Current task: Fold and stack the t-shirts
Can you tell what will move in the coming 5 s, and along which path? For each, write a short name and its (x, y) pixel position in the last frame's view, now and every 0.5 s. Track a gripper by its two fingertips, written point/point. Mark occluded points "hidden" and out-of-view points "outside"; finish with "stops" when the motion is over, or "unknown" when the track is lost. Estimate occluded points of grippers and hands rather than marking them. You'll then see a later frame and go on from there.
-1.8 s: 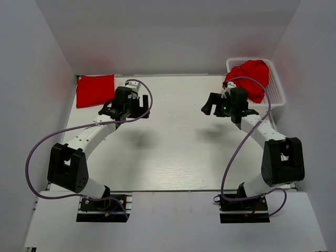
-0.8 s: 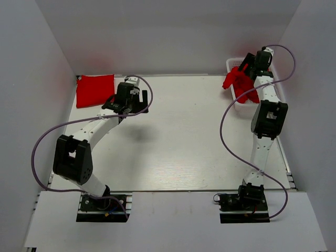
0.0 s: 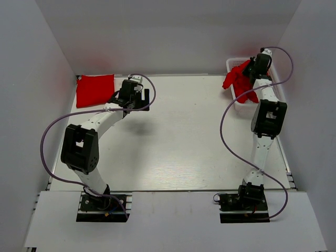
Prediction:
red t-shirt: (248, 79) (248, 59) (246, 54) (219, 61) (185, 67) (176, 93) (169, 118) (169, 118) (169, 118) (169, 118) (168, 114)
robot's left gripper: (131, 105)/(147, 106) (132, 102)/(148, 103) (129, 102)/(145, 103) (126, 103)/(142, 104) (116, 108)/(133, 106) (110, 117)/(128, 113) (117, 119)/(134, 116) (124, 119)/(141, 117) (138, 127)/(152, 127) (151, 131)/(151, 131) (148, 116)/(148, 116)
robot's right gripper: (244, 69)/(244, 69) (268, 22)/(268, 22) outside outside outside (171, 109)/(171, 109) (176, 106)/(189, 99) (193, 112)/(208, 109) (180, 116)/(193, 112) (175, 113)/(181, 111) (179, 106)/(179, 106)

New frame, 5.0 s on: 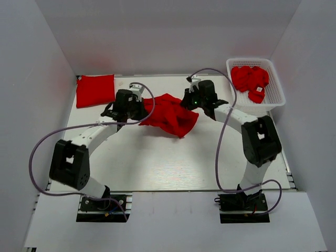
red t-shirt: (168, 114) (163, 105) (163, 100) (161, 106) (164, 125) (166, 130) (166, 130) (168, 132) stops
robot's left gripper: (147, 114)/(147, 114) (125, 91)/(125, 91) (110, 73)/(110, 73) (111, 62)/(111, 62) (134, 102)/(147, 102) (131, 105)/(146, 104) (146, 144)/(158, 142) (150, 120)/(163, 118) (131, 109)/(147, 107) (118, 116)/(132, 111) (125, 112)/(135, 109)
robot's right gripper: (181, 103)/(181, 103) (207, 76)/(207, 76) (225, 62)/(225, 62) (226, 57)/(226, 57) (196, 99)/(209, 98) (187, 94)/(200, 89) (176, 102)/(186, 99) (193, 132)/(202, 132) (191, 109)/(205, 105) (181, 85)/(195, 80) (180, 93)/(192, 90)

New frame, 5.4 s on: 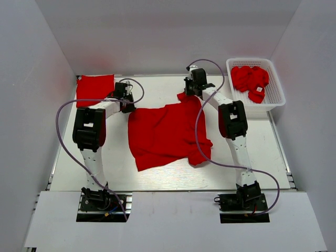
red t-shirt: (168, 132) (167, 129) (164, 110) (168, 97) (170, 112) (170, 122) (169, 128) (170, 129) (170, 129) (170, 125) (170, 120)
robot's left gripper: (135, 111)/(135, 111) (131, 96)/(131, 96) (106, 79)/(106, 79) (73, 68)/(73, 68) (46, 67)/(46, 67) (94, 48)/(94, 48) (118, 85)/(132, 83) (126, 90)/(140, 88) (130, 110)/(143, 108) (127, 106)/(140, 103) (125, 99)/(138, 97)
robot's right gripper: (186, 92)/(186, 92) (193, 84)/(193, 84) (218, 66)/(218, 66) (253, 55)/(253, 55) (304, 44)/(304, 44) (223, 18)/(223, 18) (197, 78)/(209, 73) (194, 85)/(207, 84) (195, 113)/(207, 116) (205, 104)/(217, 108) (204, 98)/(216, 97)

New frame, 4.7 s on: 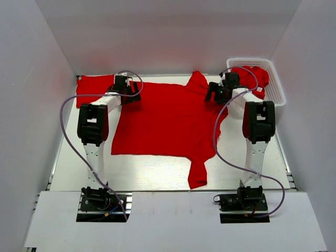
red t-shirt: (170, 122) (170, 119) (170, 119) (170, 116) (171, 114) (171, 114) (171, 114) (171, 114) (171, 115) stops
robot's left gripper: (125, 103)/(138, 99) (126, 100)/(140, 97) (125, 116)/(139, 113) (121, 129)/(135, 124) (122, 127)/(136, 123) (114, 122)/(128, 116) (112, 140)/(126, 132) (113, 139)/(127, 132) (113, 137)/(127, 131) (113, 139)/(127, 132) (116, 135)/(130, 129)
robot's right gripper: (205, 101)/(218, 103) (198, 99)/(210, 97) (197, 128)/(209, 129) (198, 133)/(210, 137) (213, 124)/(226, 127) (193, 133)/(206, 129) (196, 166)/(210, 163) (202, 158)/(202, 158) (204, 152)/(204, 152) (183, 167)/(195, 159) (195, 153)/(210, 152)

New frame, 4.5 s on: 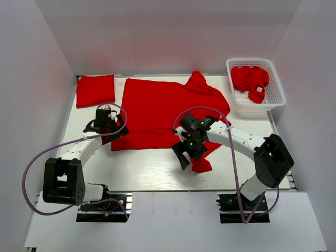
red t-shirt: (171, 117) (172, 117) (172, 117) (173, 118) (173, 118) (173, 118) (173, 118) (174, 119) (174, 121) stops
robot's left gripper: (113, 139)/(127, 132) (116, 135)/(130, 129) (121, 138)/(135, 133) (122, 135)/(136, 130) (113, 133)/(127, 126) (104, 152)/(117, 143) (113, 145)/(113, 144) (116, 151)/(116, 151) (117, 153)/(117, 153) (118, 159)/(118, 159) (120, 152)/(120, 152)
robot's right gripper: (183, 168)/(195, 160) (196, 154)/(211, 152) (191, 153)/(205, 154) (201, 144)/(215, 150) (208, 138)/(223, 141) (211, 139)/(226, 142) (213, 139)/(229, 143) (217, 152)/(231, 159) (217, 166)/(217, 166) (221, 171)/(221, 171) (213, 154)/(213, 154)

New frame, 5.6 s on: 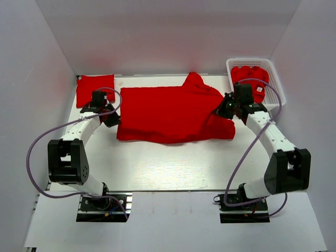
red t-shirt: (174, 113) (174, 109) (174, 109) (174, 109) (174, 109) (174, 116) (175, 127) stops
robot's left gripper: (120, 122)/(120, 122) (119, 113)/(119, 113) (119, 114)/(121, 112) (112, 109)/(125, 100) (131, 124)/(143, 117) (128, 133)/(141, 127) (119, 132)/(133, 126) (113, 131)/(128, 125) (115, 135)/(130, 130) (116, 135)/(131, 130) (121, 137)/(135, 131)
robot's right gripper: (213, 113)/(213, 113) (214, 102)/(214, 102) (209, 95)/(210, 96) (201, 95)/(213, 100) (205, 121)/(217, 127) (210, 132)/(221, 139) (206, 131)/(220, 133) (201, 128)/(216, 127) (210, 128)/(210, 128) (198, 119)/(198, 119) (186, 109)/(189, 112)

